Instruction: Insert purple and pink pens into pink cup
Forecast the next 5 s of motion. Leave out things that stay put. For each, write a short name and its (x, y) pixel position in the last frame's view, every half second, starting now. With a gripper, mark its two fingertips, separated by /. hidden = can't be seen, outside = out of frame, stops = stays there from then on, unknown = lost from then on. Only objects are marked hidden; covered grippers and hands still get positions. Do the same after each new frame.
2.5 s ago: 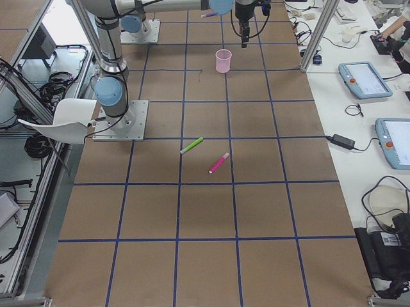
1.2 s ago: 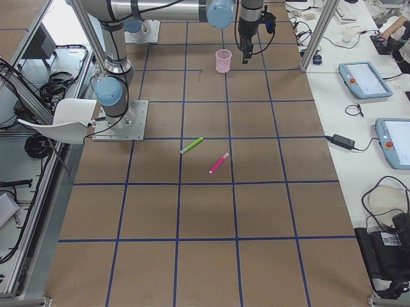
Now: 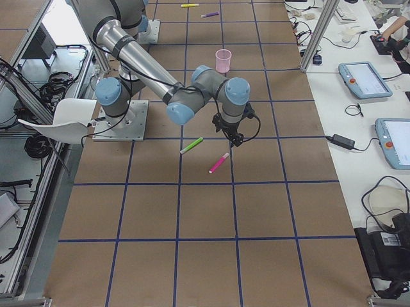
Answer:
pink pen: (219, 163) (219, 163) (219, 163) (219, 163) (219, 163) hidden hidden hidden hidden (228, 60) (226, 58)
purple pen: (210, 15) (210, 15) (210, 15) (210, 15) (210, 15) (210, 15) (210, 15) (210, 14) (214, 10) (217, 7) (222, 5)
left gripper: (237, 146)/(231, 143) (227, 157)/(221, 153) (224, 161)/(218, 157) (224, 161)/(219, 158) (224, 161)/(220, 158) (227, 149)/(224, 147) (233, 130)/(229, 128) (237, 110)/(234, 108) (234, 83)/(230, 81) (230, 60)/(226, 59) (228, 57)/(225, 57)
right gripper: outside outside outside outside (222, 15)/(217, 10) (222, 15)/(217, 10) (220, 14)/(218, 11) (219, 13)/(218, 11) (222, 9)/(221, 7) (225, 5)/(224, 3) outside

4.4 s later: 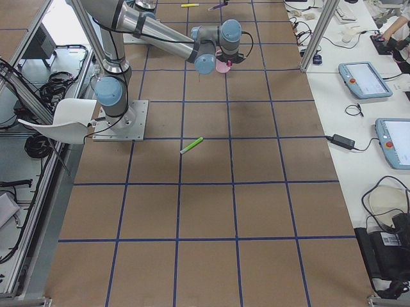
pink pen: (229, 61) (227, 59) (225, 57) (223, 54) (223, 56) (223, 58) stops
purple pen: (217, 7) (221, 5) (225, 3) (230, 1) (230, 1) (231, 1) (231, 1) (236, 6) (239, 14) (235, 26) (232, 38)
left gripper: (231, 60)/(227, 59) (229, 57)/(225, 57) (227, 55)/(223, 54) (225, 52)/(221, 52) (225, 54)/(221, 54) (225, 56)/(221, 56) (228, 55)/(218, 55) (230, 51)/(218, 51) (230, 48)/(219, 48) (227, 47)/(220, 46) (224, 46)/(221, 44)
right gripper: (225, 5)/(224, 3) outside outside outside outside outside outside outside (247, 9)/(246, 7) (244, 20)/(243, 18) (241, 32)/(240, 29)

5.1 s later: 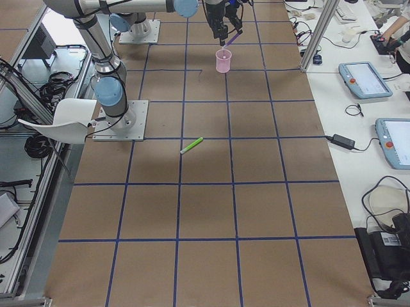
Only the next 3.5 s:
purple pen: (231, 40) (230, 44) (229, 48) (226, 54) stops
right gripper: (240, 34)/(239, 31) (238, 38)/(237, 36) (236, 42)/(235, 40) (237, 44)/(235, 40) (238, 36)/(236, 31) (239, 24)/(237, 20) (239, 14)/(238, 10) outside

